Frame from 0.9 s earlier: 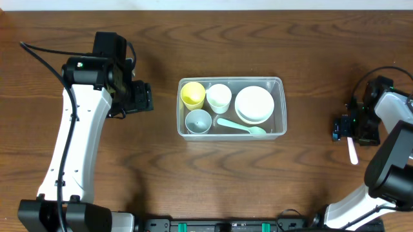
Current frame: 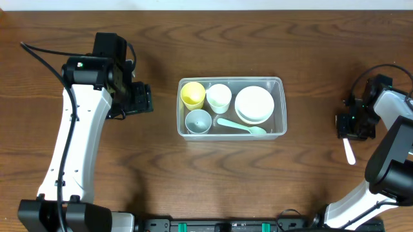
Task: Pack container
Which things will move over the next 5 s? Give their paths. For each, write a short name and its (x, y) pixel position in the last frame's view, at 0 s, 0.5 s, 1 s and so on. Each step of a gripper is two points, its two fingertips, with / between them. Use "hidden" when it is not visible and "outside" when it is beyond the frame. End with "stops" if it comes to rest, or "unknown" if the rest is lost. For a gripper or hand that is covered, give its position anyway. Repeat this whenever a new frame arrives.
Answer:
white plastic fork: (346, 140) (345, 139) (339, 104) (262, 93) (244, 120) (233, 136) stops
robot's left gripper: (122, 111)/(148, 107) (122, 111)/(148, 107) (122, 111)/(148, 107) (122, 112)/(148, 107) (121, 113)/(148, 108) (122, 105)/(149, 101) (135, 82)/(162, 83) (124, 92)/(153, 94) (107, 156)/(139, 159) (104, 161)/(136, 164) (104, 161)/(136, 164)
robot's right gripper: (340, 137)/(347, 138) (342, 137)/(345, 138) (337, 99)/(339, 99) (255, 90)/(256, 88) (238, 121)/(242, 109) (245, 97)/(255, 83) (300, 61)/(336, 57) (317, 69)/(357, 75) (328, 128)/(369, 138) (327, 138)/(367, 148) (325, 135)/(365, 141)

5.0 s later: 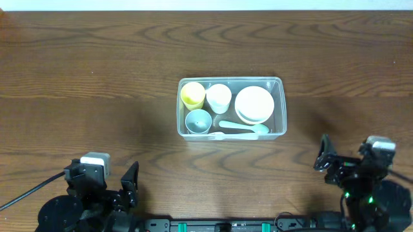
robot's left gripper: (104, 161)/(136, 164) (104, 161)/(136, 164) (104, 161)/(136, 164) (104, 161)/(136, 164) (104, 161)/(136, 164) (104, 162)/(136, 165) (103, 149)/(133, 149) (110, 130)/(138, 131) (113, 131)/(140, 131) (121, 130)/(148, 132) (121, 130)/(148, 132)
robot's right gripper: (325, 135)/(365, 141) (312, 129)/(356, 123) (296, 129)/(334, 122) (288, 135)/(323, 125) stops

